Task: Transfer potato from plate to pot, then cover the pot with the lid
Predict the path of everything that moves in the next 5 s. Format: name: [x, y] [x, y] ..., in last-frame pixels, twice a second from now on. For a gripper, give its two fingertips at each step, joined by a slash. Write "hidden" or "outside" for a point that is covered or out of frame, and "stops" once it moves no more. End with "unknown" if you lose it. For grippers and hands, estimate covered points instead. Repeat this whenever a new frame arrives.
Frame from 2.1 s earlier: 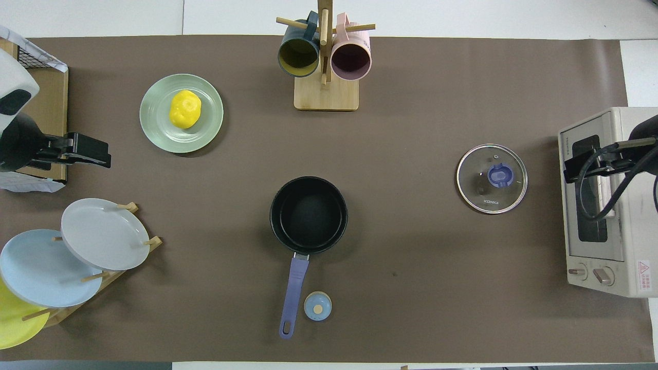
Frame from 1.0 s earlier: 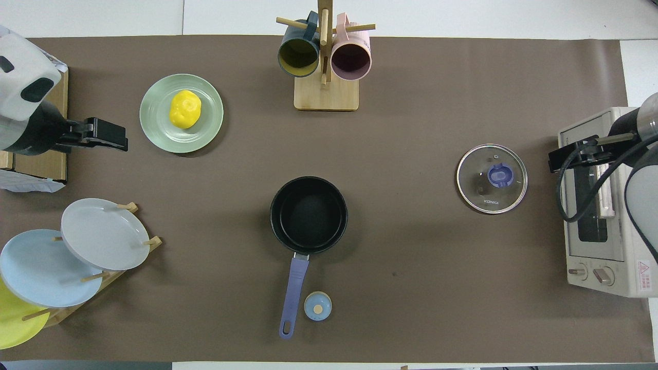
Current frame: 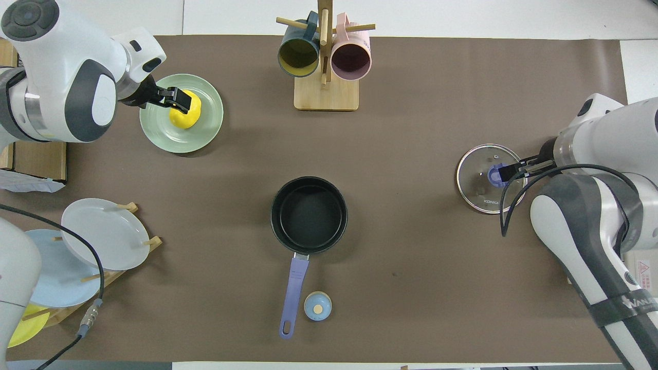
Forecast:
yellow potato: [185, 109] [185, 109] [185, 109] [183, 108] [180, 108] [177, 106] [181, 122] [238, 177] [289, 215] [306, 224] hidden
glass lid with blue knob: [491, 179] [491, 179] [491, 179] [491, 179] [491, 179] [491, 179] [491, 179] [493, 174] [491, 167] [483, 163] [485, 161]
robot's left gripper: [183, 107]/[144, 103] [187, 100]/[150, 94] [192, 102]/[156, 95] [198, 108]/[163, 102] [198, 110]/[165, 104] [191, 110]/[166, 104] [181, 105]/[152, 103] [262, 179]/[230, 184] [311, 210]/[282, 216] [322, 217]/[296, 221] [325, 221]/[299, 226]
robot's right gripper: [545, 160]/[504, 173] [531, 164]/[493, 176] [521, 166]/[485, 178] [514, 168]/[480, 179] [513, 168]/[479, 179] [512, 169]/[478, 181] [506, 171]/[483, 180] [509, 167]/[486, 176] [516, 154]/[491, 164] [499, 152]/[474, 163] [505, 147]/[479, 159]

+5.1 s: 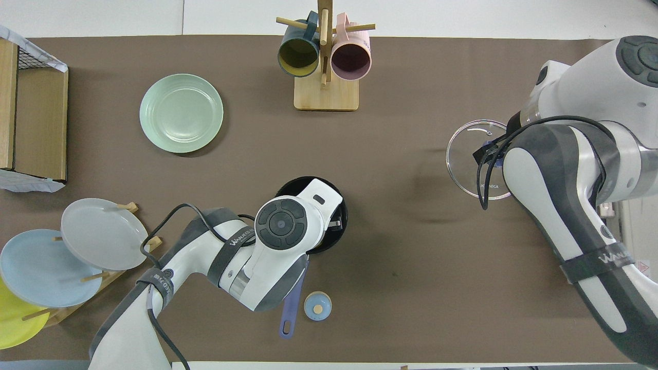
glass lid with blue knob: [486, 160] [466, 164] [450, 167] [417, 175] [363, 190] [332, 200] hidden hidden hidden hidden hidden
robot's left gripper: [326, 224]/[300, 228] [327, 225]/[299, 229] [320, 214]/[281, 220] [233, 183]/[186, 188] [114, 171]/[59, 170] [112, 175]/[55, 173] [113, 178]/[58, 177] [96, 175]/[41, 177] stops
robot's right gripper: [505, 147]/[479, 159] [483, 152]/[457, 164] [472, 154]/[446, 165] [444, 162]/[416, 172] [383, 186]/[351, 192] [333, 203]/[303, 208] [316, 214]/[287, 218] [319, 213]/[290, 217] stops

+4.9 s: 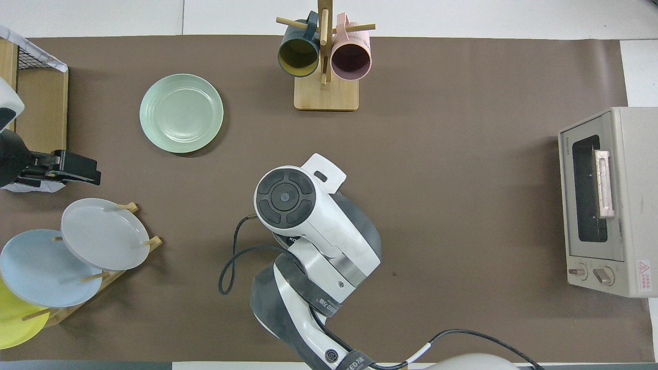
robot's right gripper: [320, 212]/[292, 216] [322, 211]/[293, 215] [338, 195]/[295, 198] [424, 167]/[375, 172] [535, 158]/[481, 164] [576, 168]/[523, 175] [588, 166]/[535, 171] [593, 166]/[539, 172] stops

